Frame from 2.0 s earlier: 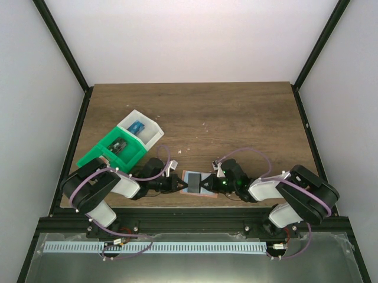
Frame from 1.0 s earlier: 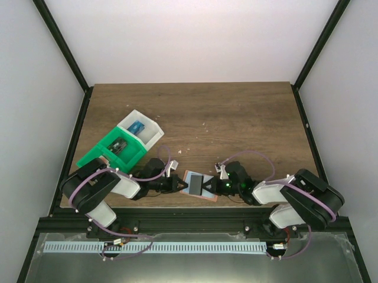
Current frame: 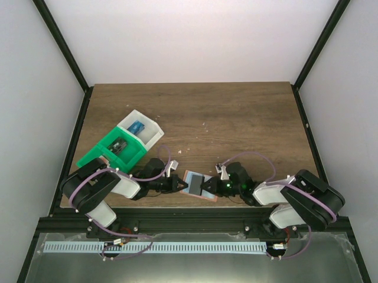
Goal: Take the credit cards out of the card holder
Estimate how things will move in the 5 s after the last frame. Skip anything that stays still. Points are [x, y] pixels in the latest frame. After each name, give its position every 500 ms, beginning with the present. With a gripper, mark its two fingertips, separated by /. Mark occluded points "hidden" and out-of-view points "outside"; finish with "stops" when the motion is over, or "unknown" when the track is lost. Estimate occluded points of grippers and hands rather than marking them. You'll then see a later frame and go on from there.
black credit card: [197, 185] [197, 185] [198, 183] [201, 183] [204, 180] [207, 175] [208, 168] [206, 167] [202, 168] [200, 166] [198, 168]
robot's left gripper: [187, 186]/[187, 186] [188, 186]/[188, 186] [189, 185]/[189, 185] [188, 185]/[188, 185] [188, 185]/[188, 185] [187, 184]/[189, 183] [189, 170]/[193, 170] [188, 159]/[192, 162] [188, 161]/[191, 169] [190, 165]/[192, 174] [193, 170]/[194, 178]
robot's right gripper: [201, 186]/[204, 187] [202, 186]/[202, 187] [204, 185]/[204, 185] [206, 184]/[206, 184] [210, 185]/[210, 185] [216, 181]/[216, 181] [213, 171]/[213, 171] [210, 167]/[210, 167] [209, 169]/[209, 169] [206, 167]/[206, 167] [204, 167]/[204, 167]

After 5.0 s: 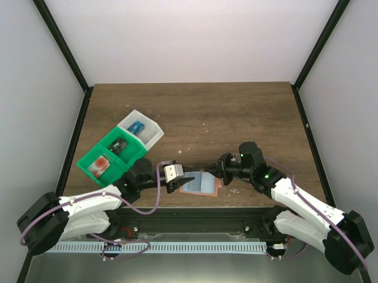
black credit card: [198, 168] [196, 168] [180, 149] [140, 135] [117, 140] [118, 144] stops
robot's left gripper: [193, 170]/[194, 177] [192, 168]/[192, 168] [175, 151]/[175, 151] [130, 132]/[130, 132] [109, 139]/[109, 139] [107, 142]/[107, 142] [109, 139]/[109, 139] [111, 140]/[111, 140] [110, 139]/[110, 139] [110, 142]/[111, 140] [102, 139]/[113, 126]
robot's right gripper: [203, 167]/[203, 167] [202, 165]/[203, 167] [205, 164]/[209, 184] [204, 171]/[212, 184] [201, 174]/[211, 186] [201, 173]/[212, 184] [202, 173]/[213, 184] [202, 173]/[213, 184] [202, 172]/[213, 182] [204, 171]/[215, 182] [207, 171]/[218, 181]

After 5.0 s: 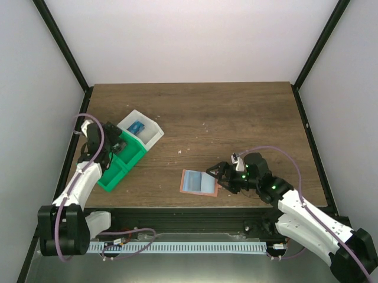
pink card holder with clear sleeves: [200, 183] [200, 183] [200, 183] [199, 183] [198, 182] [198, 183] [196, 187] [195, 190] [193, 190] [191, 184] [188, 177]
blue credit card: [194, 182] [194, 182] [194, 182] [194, 181] [193, 181] [193, 182] [191, 186] [189, 189] [188, 189] [186, 183] [182, 176]
robot's left gripper: [101, 139]/[113, 124] [122, 132]/[136, 123] [159, 155]/[169, 154] [170, 169]/[177, 168] [170, 171]/[176, 170] [171, 175]/[176, 173] [177, 178]/[184, 175] [182, 181]/[189, 177] [183, 180]/[191, 176] [178, 168]/[187, 163] [179, 172]/[188, 168]
robot's right gripper: [207, 171]/[218, 181] [207, 174]/[216, 179] [202, 170]/[208, 173] [195, 178]/[201, 180] [197, 179]/[199, 179] [202, 180]/[202, 180] [197, 184]/[197, 184] [195, 186]/[195, 186] [195, 187]/[195, 187] [193, 179]/[193, 179] [188, 173]/[188, 173]

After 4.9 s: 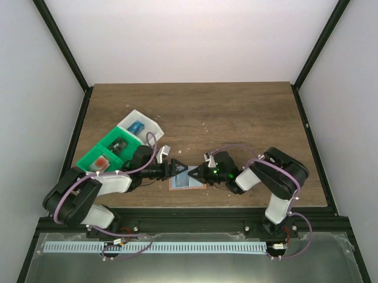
robot's left gripper: [179, 172]/[188, 168] [177, 175]/[186, 172] [180, 177]/[189, 173] [184, 178]/[192, 174] [189, 175]/[196, 171] [176, 170]/[184, 165] [174, 173]/[181, 168] [176, 176]/[183, 172] [179, 180]/[187, 175] [188, 179]/[194, 173] [196, 176]/[202, 171]
robot's right gripper: [189, 173]/[189, 173] [188, 173]/[188, 173] [189, 173]/[189, 173] [188, 172]/[191, 175] [193, 165]/[199, 167] [187, 171]/[193, 173] [186, 176]/[191, 177] [188, 176]/[188, 176] [189, 177]/[189, 177] [194, 175]/[198, 176] [207, 170]/[213, 172]

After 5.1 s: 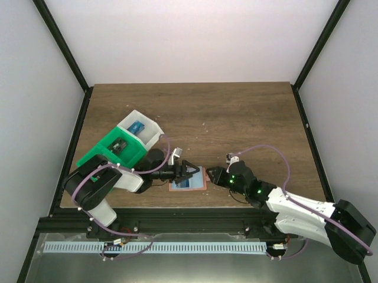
blue credit card: [183, 177] [183, 178] [183, 178] [183, 178] [183, 178] [183, 178] [184, 177] [186, 177] [190, 177] [194, 176] [198, 172]
robot's left gripper: [193, 174]/[199, 169] [179, 170]/[184, 168] [174, 177]/[174, 177] [174, 180]/[174, 180] [175, 177]/[175, 177] [177, 181]/[177, 181] [177, 180]/[177, 180] [178, 180]/[178, 180] [178, 179]/[178, 179] [178, 178]/[178, 178] [180, 168]/[184, 167]
robot's right gripper: [207, 170]/[213, 172] [194, 173]/[200, 174] [186, 178]/[191, 178] [185, 179]/[190, 180] [185, 179]/[189, 180] [184, 179]/[189, 180] [189, 180]/[189, 180] [191, 179]/[191, 179] [195, 178]/[195, 178] [199, 177]/[199, 177] [204, 175]/[204, 175]

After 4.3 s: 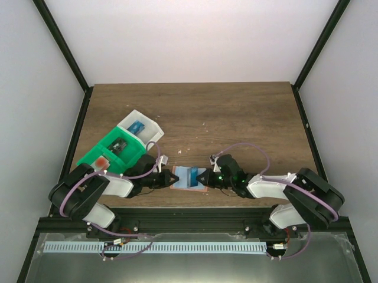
blue credit card: [193, 177] [197, 173] [201, 169] [203, 166] [199, 165] [195, 164] [190, 159] [185, 156] [183, 157] [185, 156] [171, 142]
robot's left gripper: [178, 178]/[178, 178] [177, 176]/[180, 175] [185, 161]/[189, 164] [180, 166]/[183, 175] [187, 169]/[190, 178] [173, 152]/[181, 155] [173, 150]/[179, 146] [173, 161]/[176, 154] [178, 162]/[179, 157] [179, 161]/[179, 161] [170, 152]/[170, 152]
robot's right gripper: [197, 178]/[197, 178] [203, 175]/[203, 175] [206, 161]/[206, 161] [208, 167]/[208, 167] [201, 162]/[201, 162] [201, 168]/[201, 168] [193, 164]/[193, 164] [191, 161]/[191, 161] [188, 163]/[188, 163] [188, 170]/[193, 161] [193, 176]/[209, 158]

